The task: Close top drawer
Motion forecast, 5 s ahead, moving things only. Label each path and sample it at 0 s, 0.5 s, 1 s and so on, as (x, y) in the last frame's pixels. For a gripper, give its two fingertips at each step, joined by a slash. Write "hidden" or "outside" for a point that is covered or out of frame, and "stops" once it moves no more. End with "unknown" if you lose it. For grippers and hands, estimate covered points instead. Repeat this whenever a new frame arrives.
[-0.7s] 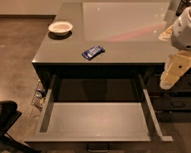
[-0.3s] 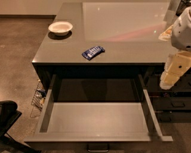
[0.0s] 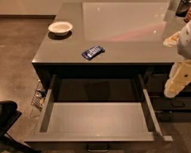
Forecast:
gray drawer with metal handle: (98, 112) (98, 112) (98, 112) (98, 112) (98, 112) (98, 112) (98, 112) (98, 111) (98, 110) (98, 99) (98, 87)
robot gripper: (164, 44)/(168, 95) (167, 78)/(167, 111) (167, 108)/(166, 124) (163, 132)/(163, 136) (158, 140)/(158, 144) (153, 147)/(152, 150) (145, 152)/(145, 152) (135, 149)/(134, 151) (128, 144)/(128, 147) (126, 137)/(126, 139) (122, 123)/(122, 126)

